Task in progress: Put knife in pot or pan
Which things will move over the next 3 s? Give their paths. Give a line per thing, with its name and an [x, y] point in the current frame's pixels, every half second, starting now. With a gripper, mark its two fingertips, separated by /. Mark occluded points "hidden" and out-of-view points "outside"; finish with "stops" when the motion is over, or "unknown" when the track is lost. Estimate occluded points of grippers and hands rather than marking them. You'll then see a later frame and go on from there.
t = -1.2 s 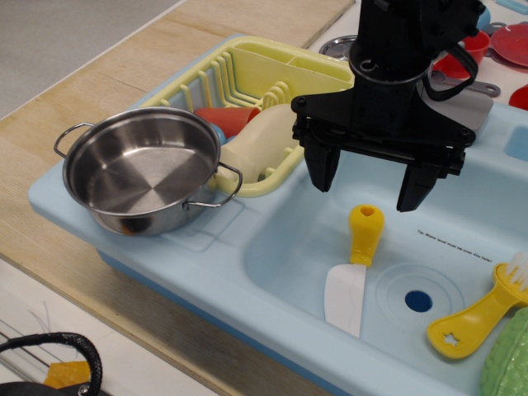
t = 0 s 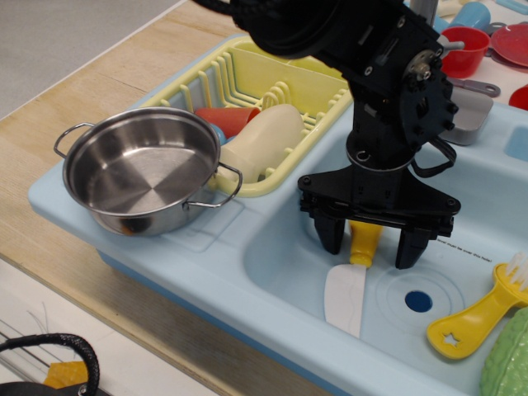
yellow-handled toy knife: [352, 276] [357, 257] [346, 223] [311, 168] [251, 160] [184, 164] [118, 167]
black robot gripper: [332, 253]/[403, 267] [345, 233]/[398, 244] [338, 198]/[382, 206] [302, 140]/[350, 146] [242, 132]/[291, 136] [176, 137]/[226, 138] [110, 142]/[161, 141]

